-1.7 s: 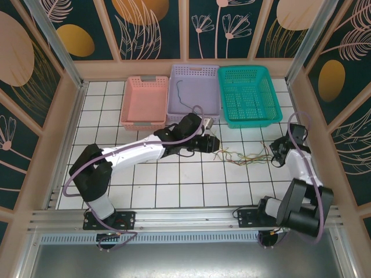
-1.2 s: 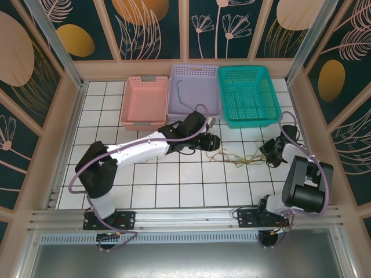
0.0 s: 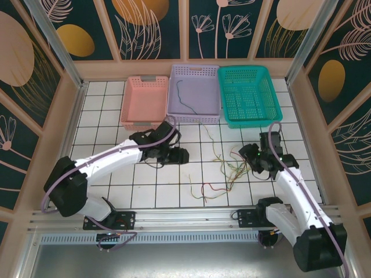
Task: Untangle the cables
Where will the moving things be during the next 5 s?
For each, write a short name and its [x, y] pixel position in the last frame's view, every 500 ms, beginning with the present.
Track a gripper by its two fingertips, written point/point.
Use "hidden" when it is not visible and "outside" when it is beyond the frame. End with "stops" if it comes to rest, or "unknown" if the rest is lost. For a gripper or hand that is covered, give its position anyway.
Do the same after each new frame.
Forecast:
yellow-green striped cable: [219, 184] [219, 184] [219, 184] [219, 182] [220, 171] [225, 163] [230, 162] [225, 166] [225, 169] [221, 172] [220, 168]
red cable: [228, 178] [228, 178] [228, 178] [228, 177] [228, 170] [233, 163] [237, 161] [231, 164] [233, 166] [232, 166] [229, 162]
light green cable: [238, 170] [238, 170] [238, 170] [239, 169] [241, 165] [245, 160] [248, 160] [241, 164] stops
robot's left gripper: [176, 161]/[187, 160] [186, 141]/[198, 139] [200, 139]/[210, 134] [208, 138]/[212, 136] [207, 135]/[207, 135] [201, 121]/[202, 121] [206, 138]/[206, 138] [200, 145]/[200, 145] [197, 147]/[197, 147] [191, 149]/[191, 149] [189, 144]/[189, 144]
robot's right gripper: [242, 153]/[248, 160] [230, 162]/[235, 167] [230, 165]/[237, 175] [230, 173]/[234, 185] [237, 172]/[237, 173] [245, 163]/[245, 163] [247, 163]/[248, 163] [238, 143]/[244, 152] [210, 121]/[215, 131] [203, 112]/[206, 119] [216, 111]/[221, 123]

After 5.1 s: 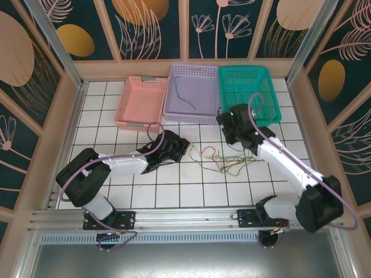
yellow-green striped cable: [218, 159] [218, 158] [214, 154] [206, 146] [198, 141] [185, 133] [177, 127] [165, 109] [163, 100] [168, 98] [175, 99]
yellow-green striped cable: [220, 167] [220, 167] [217, 164] [213, 160] [213, 159] [218, 158] [213, 156] [219, 152] [221, 156] [221, 165] [221, 169]
red cable: [228, 161] [227, 161] [224, 158] [219, 153] [218, 151] [223, 156] [221, 158] [224, 156] [225, 157] [226, 162] [227, 163]
light green cable: [241, 163] [241, 163] [240, 163] [238, 163] [243, 166] [242, 162] [238, 158] [242, 159] [244, 159] stops
robot's left gripper: [189, 144]/[189, 144] [191, 142]/[191, 142] [189, 139]/[189, 139] [176, 138]/[176, 138] [170, 128]/[170, 128] [155, 117]/[155, 116] [151, 112]/[151, 112] [151, 106]/[151, 106] [134, 84]/[134, 84] [138, 87]/[138, 86] [147, 94]/[147, 94]
robot's right gripper: [219, 120]/[225, 131] [219, 152]/[222, 166] [223, 156]/[224, 160] [224, 150]/[224, 152] [229, 147]/[230, 154] [231, 151]/[231, 152] [229, 147]/[229, 148] [226, 142]/[226, 143] [233, 144]/[234, 149] [235, 132]/[240, 144] [235, 122]/[240, 133]

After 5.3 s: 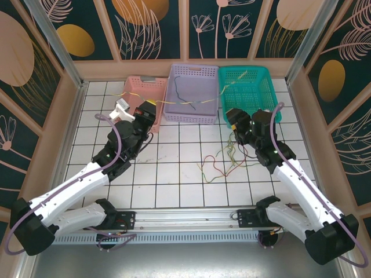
yellow-green striped cable: [181, 102] [192, 107] [206, 107] [223, 93] [220, 80] [213, 80] [199, 82] [185, 84] [148, 75] [141, 72] [134, 66]
robot's left gripper: [152, 101]/[152, 101] [160, 103]/[160, 103] [165, 112]/[166, 109] [148, 100]/[154, 92] [195, 92]/[205, 93] [203, 96]/[203, 96] [202, 92]/[202, 93] [187, 84]/[187, 84] [138, 71]/[139, 71] [132, 68]/[132, 68] [123, 44]/[123, 44]
robot's right gripper: [228, 114]/[233, 125] [219, 106]/[220, 117] [219, 102]/[219, 102] [232, 86]/[233, 87] [215, 79]/[216, 79] [213, 78]/[213, 79] [214, 80]/[215, 81] [219, 74]/[224, 82] [228, 78]/[234, 86] [228, 84]/[233, 92] [227, 90]/[232, 97]

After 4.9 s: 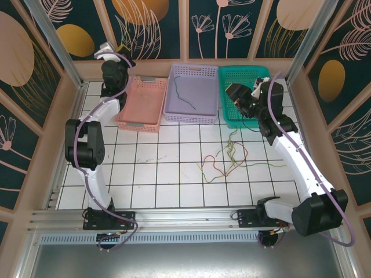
yellow-green striped cable: [132, 61] [137, 75] [141, 68] [175, 67] [173, 66] [177, 70] [180, 89] [183, 105] [181, 104] stops
robot's left gripper: [123, 47]/[123, 47] [133, 85]/[133, 85] [136, 60]/[137, 60] [172, 72]/[172, 72] [169, 69]/[169, 69] [175, 71]/[176, 71] [181, 101]/[182, 102] [183, 104]/[183, 104] [184, 94]/[184, 94] [181, 86]/[189, 89] [175, 99]/[177, 99]
robot's right gripper: [228, 89]/[233, 97] [225, 95]/[230, 102] [186, 69]/[197, 73] [185, 37]/[193, 41] [204, 78]/[204, 78] [203, 70]/[220, 63] [205, 97]/[215, 79] [201, 102]/[207, 89] [197, 102]/[197, 102] [194, 103]/[194, 103] [193, 105]/[193, 105]

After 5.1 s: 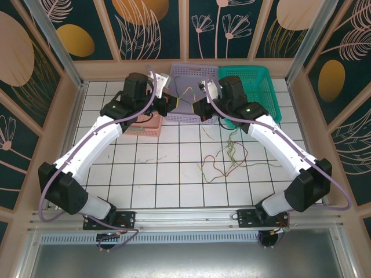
yellow-green striped cable: [179, 104] [169, 98] [160, 91] [151, 85] [134, 87] [136, 96] [138, 104] stops
robot's left gripper: [176, 99]/[177, 100] [175, 91]/[175, 91] [161, 85]/[161, 85] [140, 69]/[141, 69] [123, 63]/[123, 63] [132, 69]/[133, 68] [132, 82]/[140, 75] [166, 84]/[171, 81] [186, 153]/[196, 150] [197, 169]/[205, 169] [202, 173]/[202, 173]
robot's right gripper: [193, 106]/[193, 106] [188, 106]/[188, 106] [181, 103]/[181, 103] [185, 78]/[191, 86] [201, 87]/[208, 95] [204, 92]/[211, 99] [205, 96]/[213, 103] [233, 131]/[240, 139] [231, 160]/[237, 170] [230, 162]/[233, 168] [228, 160]/[233, 167]

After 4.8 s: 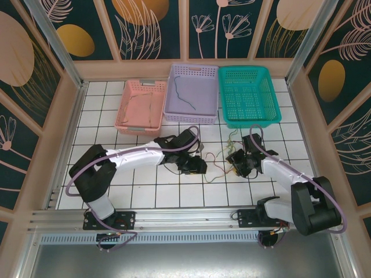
yellow-green striped cable: [222, 168] [224, 163] [231, 157] [223, 158] [223, 158] [219, 156] [209, 155] [183, 140] [177, 124] [186, 115] [199, 118]
red cable: [227, 162] [228, 156] [234, 152] [224, 153] [224, 153] [224, 151] [230, 151] [232, 145] stops
light green cable: [244, 156] [245, 152] [251, 148] [243, 149] [243, 149] [243, 149] [244, 154] stops
robot's left gripper: [200, 173]/[205, 172] [201, 161]/[201, 161] [179, 152]/[187, 149] [193, 169]/[205, 165] [194, 164]/[203, 161] [196, 154]/[197, 154] [183, 145]/[183, 145] [153, 129]/[153, 129] [140, 118]/[140, 118] [158, 116]/[158, 116] [172, 116]/[172, 116]
robot's right gripper: [228, 161]/[233, 168] [232, 154]/[237, 161] [236, 149]/[240, 154] [223, 155]/[225, 159] [223, 155]/[224, 159] [226, 153]/[230, 161] [226, 150]/[231, 161] [227, 150]/[232, 161] [230, 143]/[236, 153] [223, 114]/[230, 125] [202, 112]/[204, 118]

